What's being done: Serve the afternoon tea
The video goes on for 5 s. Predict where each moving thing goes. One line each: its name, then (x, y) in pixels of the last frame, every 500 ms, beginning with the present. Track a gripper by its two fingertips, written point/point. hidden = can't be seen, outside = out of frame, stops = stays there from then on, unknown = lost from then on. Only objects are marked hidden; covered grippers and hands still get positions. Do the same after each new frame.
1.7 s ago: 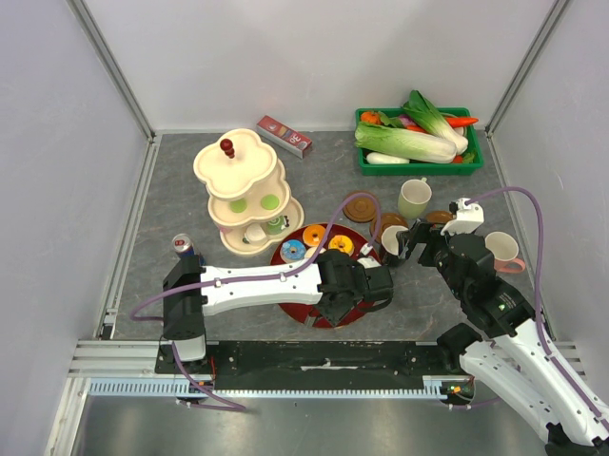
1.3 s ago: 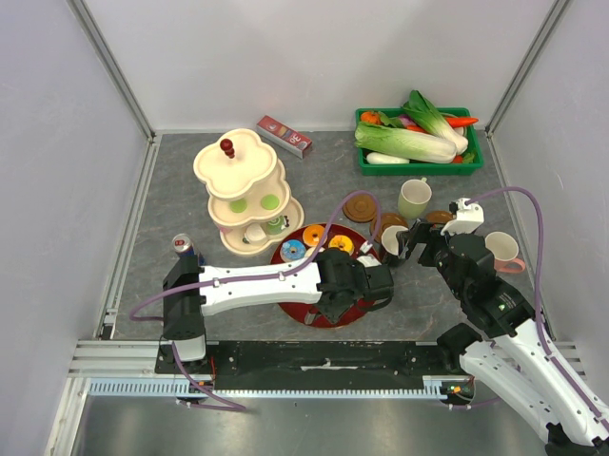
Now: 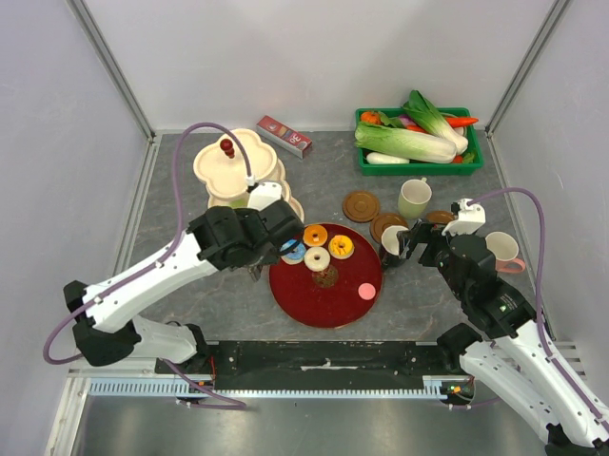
metal tongs: (265, 247) (243, 239) (238, 236) (233, 233) (273, 240) (323, 278) (339, 295) (340, 299) (331, 292) (323, 284) (322, 286)
pink macaron: (366, 291) (366, 291) (366, 291) (366, 291) (366, 291) (366, 291) (366, 291) (363, 286) (355, 279) stops
robot's left gripper: (254, 249)/(269, 250) (225, 244)/(242, 242) (205, 245)/(222, 241) (224, 248)/(240, 246) (260, 247)/(274, 248) (314, 287)/(327, 295) (329, 304)/(342, 313) (329, 307)/(341, 315) (315, 298)/(327, 304) (304, 286)/(318, 292) (307, 290)/(320, 298)

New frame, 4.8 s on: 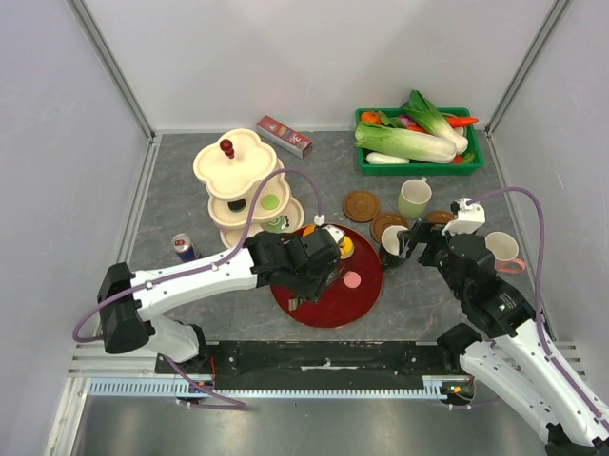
metal tongs: (319, 284) (328, 289) (333, 294) (333, 299) (332, 300) (332, 300) (331, 302) (331, 303) (333, 299) (329, 281) (321, 268)
robot's left gripper: (305, 288)/(319, 296) (311, 291)/(324, 300) (319, 297)/(332, 307) (316, 301)/(329, 313) (314, 300)/(327, 313) (314, 299)/(327, 311) (316, 303)/(328, 315) (316, 304)/(326, 314) (318, 299)/(328, 308) (314, 282)/(325, 289) (295, 252)/(308, 258)

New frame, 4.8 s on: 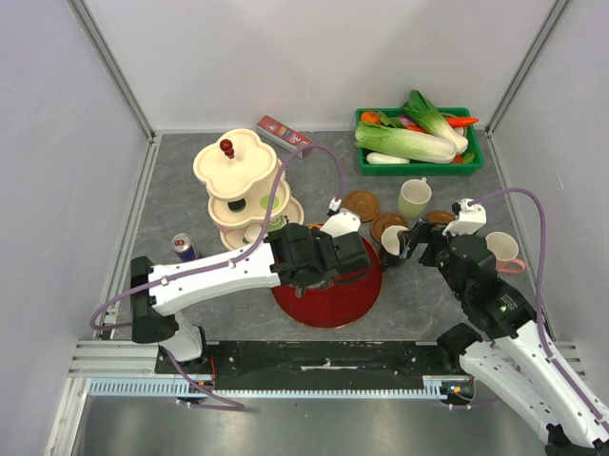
metal tongs: (321, 268) hidden hidden hidden (276, 211) (276, 211) (281, 209) (300, 214) (313, 235) (316, 261) (324, 262)
robot's left gripper: (305, 265)/(317, 271) (277, 230)/(290, 233) (270, 215)/(283, 216) (269, 213)/(282, 214) (264, 213)/(277, 214) (260, 214)/(277, 216) (266, 213)/(283, 214) (285, 217)/(302, 219) (300, 248)/(316, 253) (301, 268)/(316, 275) (309, 266)/(325, 274)

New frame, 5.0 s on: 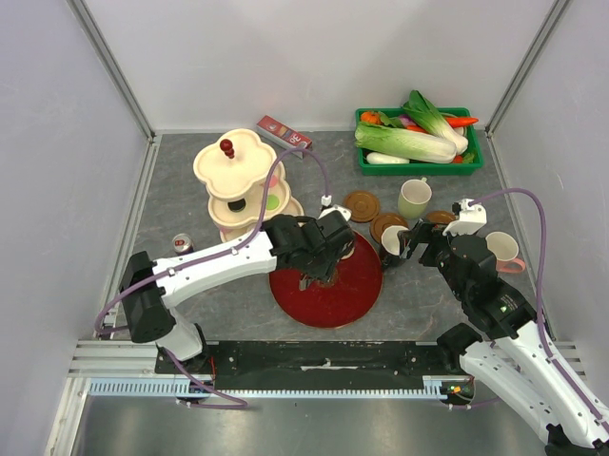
metal tongs: (324, 262) (327, 262) (330, 262) (330, 259) (309, 221) (282, 181) (255, 175) (252, 188) (250, 193) (248, 189) (259, 184)
yellow donut: (341, 247) hidden hidden hidden hidden (291, 141) (256, 136) (254, 148) (254, 153) stops
robot's left gripper: (309, 266)/(325, 274) (310, 266)/(327, 274) (313, 266)/(329, 275) (315, 264)/(329, 271) (304, 251)/(317, 257) (267, 189)/(284, 191) (238, 183)/(255, 182) (241, 204)/(258, 203) (239, 209)/(257, 209) (235, 205)/(257, 204) (231, 191)/(254, 189)

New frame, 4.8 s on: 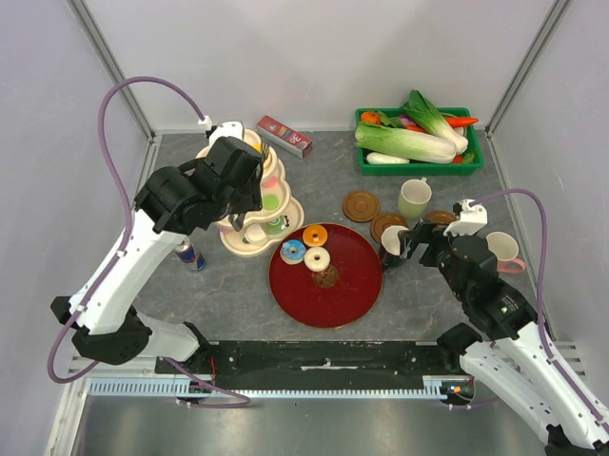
metal tongs: (247, 185) (285, 181) (329, 207) (313, 251) (299, 288) (304, 289) (309, 286) (312, 279) (311, 265) (290, 232) (257, 203)
white donut: (317, 258) (317, 258) (317, 258) hidden hidden hidden hidden hidden (323, 225) (302, 193) (262, 158)
robot's left gripper: (233, 197)/(255, 196) (245, 177)/(268, 175) (313, 218)/(334, 224) (292, 286)/(311, 292) (278, 298)/(298, 303) (286, 299)/(307, 304) (293, 293)/(313, 298) (299, 289)/(317, 294) (299, 280)/(315, 284) (280, 240)/(298, 243) (245, 209)/(263, 206)

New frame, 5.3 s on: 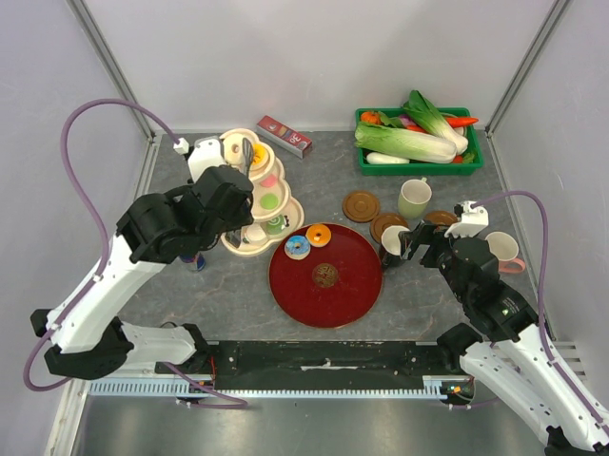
metal tongs: (235, 193) (232, 202) (229, 209) (226, 210) (225, 202) (223, 194) (273, 181) (327, 230) (322, 258) (297, 271) (286, 277)
white donut: (235, 149) (232, 156) (232, 168) (226, 174) (226, 175) (226, 176) hidden (226, 176) stops
robot's left gripper: (229, 209)/(246, 205) (228, 222)/(245, 218) (223, 225)/(241, 221) (218, 229)/(237, 224) (216, 224)/(237, 218) (205, 212)/(227, 205) (255, 188)/(276, 187) (319, 234)/(338, 238) (297, 282)/(316, 286) (269, 289)/(289, 291) (272, 288)/(292, 290)

